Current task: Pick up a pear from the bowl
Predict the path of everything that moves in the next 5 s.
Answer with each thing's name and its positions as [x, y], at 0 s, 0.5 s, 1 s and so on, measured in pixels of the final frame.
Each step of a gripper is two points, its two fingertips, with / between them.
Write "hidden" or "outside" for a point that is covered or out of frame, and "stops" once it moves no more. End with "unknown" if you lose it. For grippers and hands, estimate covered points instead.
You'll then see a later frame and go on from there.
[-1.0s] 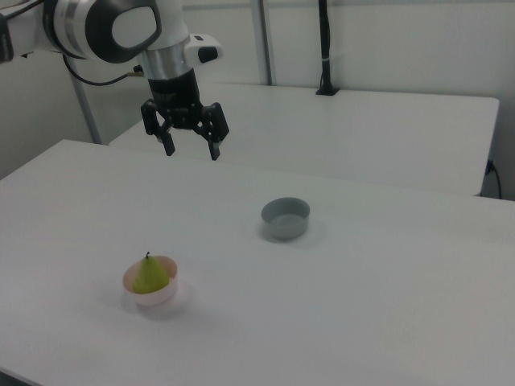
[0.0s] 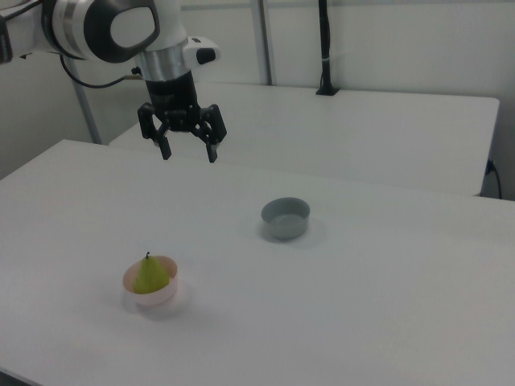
green pear: [150, 279] [150, 279] [150, 279] [150, 279] [150, 279] [149, 278] [147, 247] [146, 194] [188, 184] [244, 189] [282, 213]
gripper: [213, 161]/[170, 159] [194, 182]/[148, 188] [169, 208]/[123, 208] [163, 245]/[122, 243] [167, 268]/[128, 265] [160, 271]/[140, 269] [147, 252]/[127, 250] [150, 184]/[130, 183] [183, 164]/[161, 162] [243, 169]/[220, 169] [305, 210]/[283, 208]

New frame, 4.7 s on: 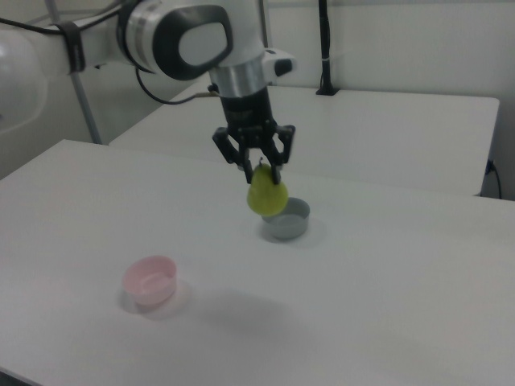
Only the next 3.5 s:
green pear: [267, 191] [292, 227] [317, 263] [333, 285] stops
gripper: [276, 181]/[253, 181] [325, 231]/[303, 228] [345, 278]/[324, 272] [350, 276]/[322, 268] [346, 237]/[304, 229] [283, 188]/[243, 179] [209, 152]/[173, 142] [200, 153]/[161, 143]

